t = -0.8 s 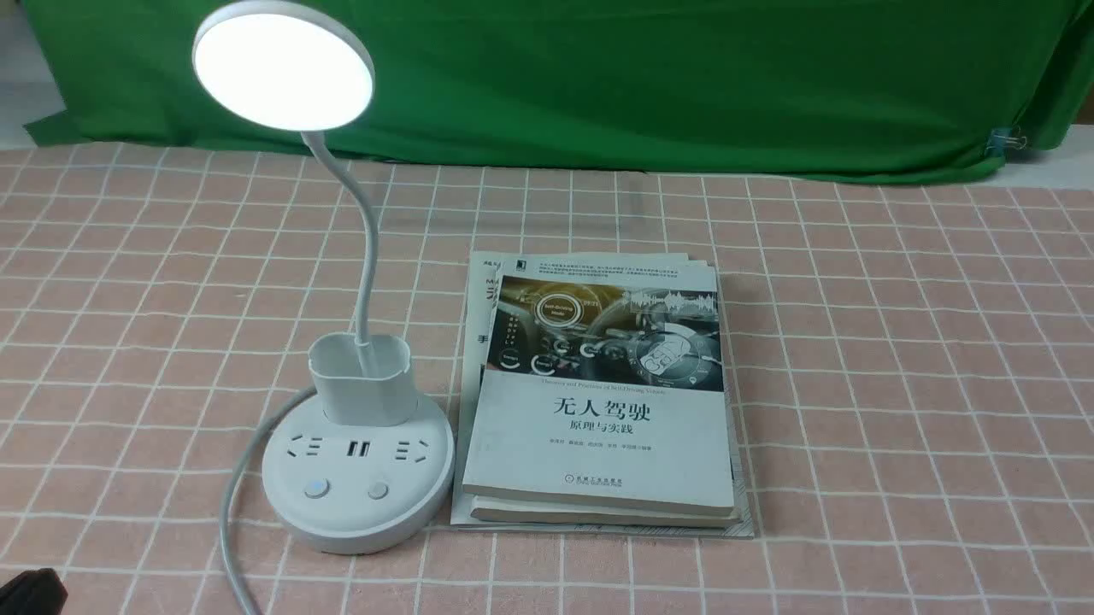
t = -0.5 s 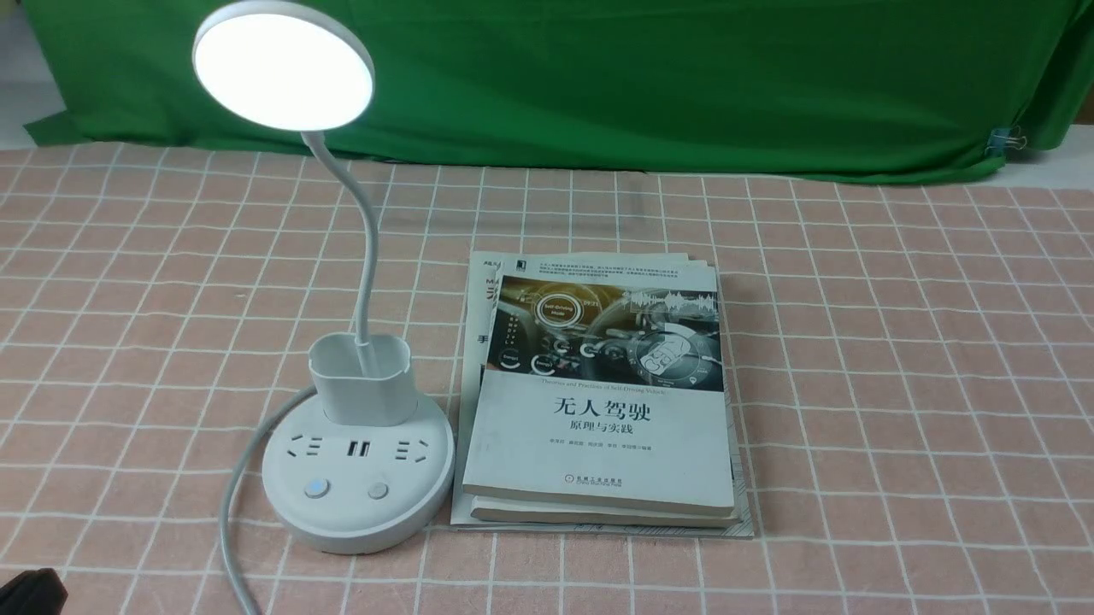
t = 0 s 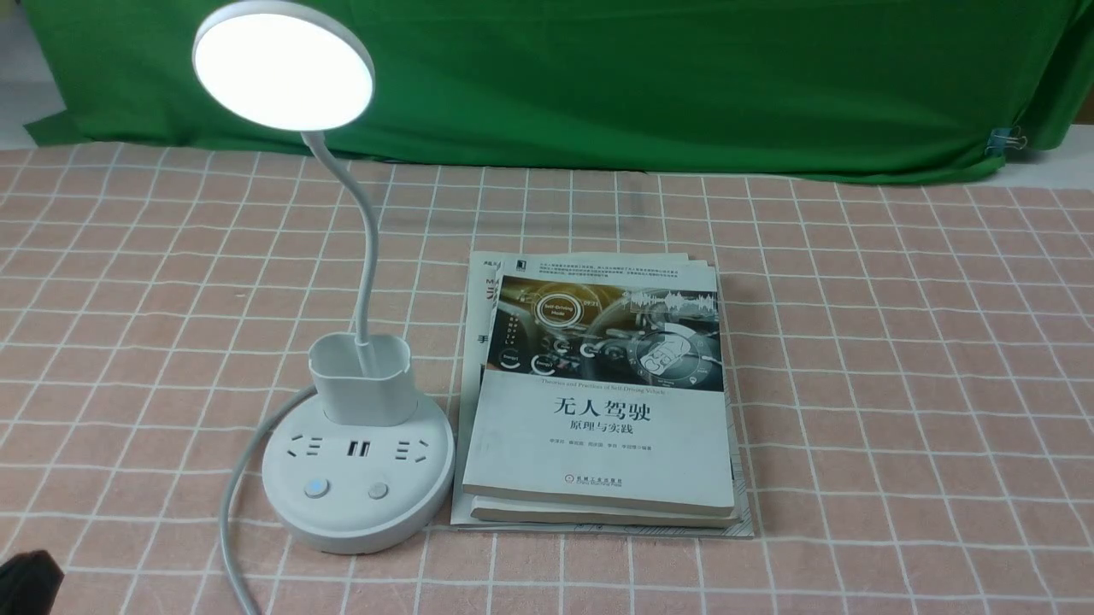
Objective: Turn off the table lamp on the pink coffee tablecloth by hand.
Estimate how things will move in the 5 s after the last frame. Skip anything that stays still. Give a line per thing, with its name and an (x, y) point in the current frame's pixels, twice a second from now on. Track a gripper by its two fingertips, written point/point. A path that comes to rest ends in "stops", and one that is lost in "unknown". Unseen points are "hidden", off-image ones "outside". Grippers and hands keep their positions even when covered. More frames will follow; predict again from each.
robot's left gripper: (27, 545)/(29, 545) outside (111, 475)/(113, 474) (288, 493)/(288, 493) (376, 460)/(376, 460) (396, 451)/(396, 451) (392, 443)/(392, 443) (393, 465)/(393, 465) (382, 443)/(382, 443) (262, 466)/(262, 467) (203, 523)/(204, 524)

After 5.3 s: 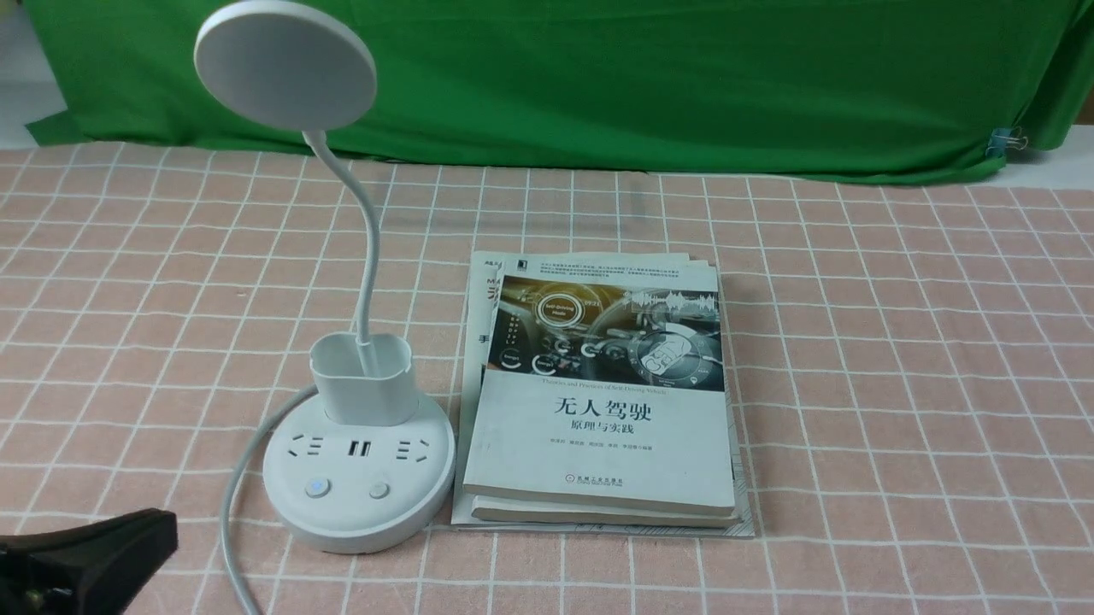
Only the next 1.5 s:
robot's left gripper: (173, 502)/(174, 503) (36, 547)/(37, 547) (53, 562)/(54, 562) (52, 561)/(53, 561)

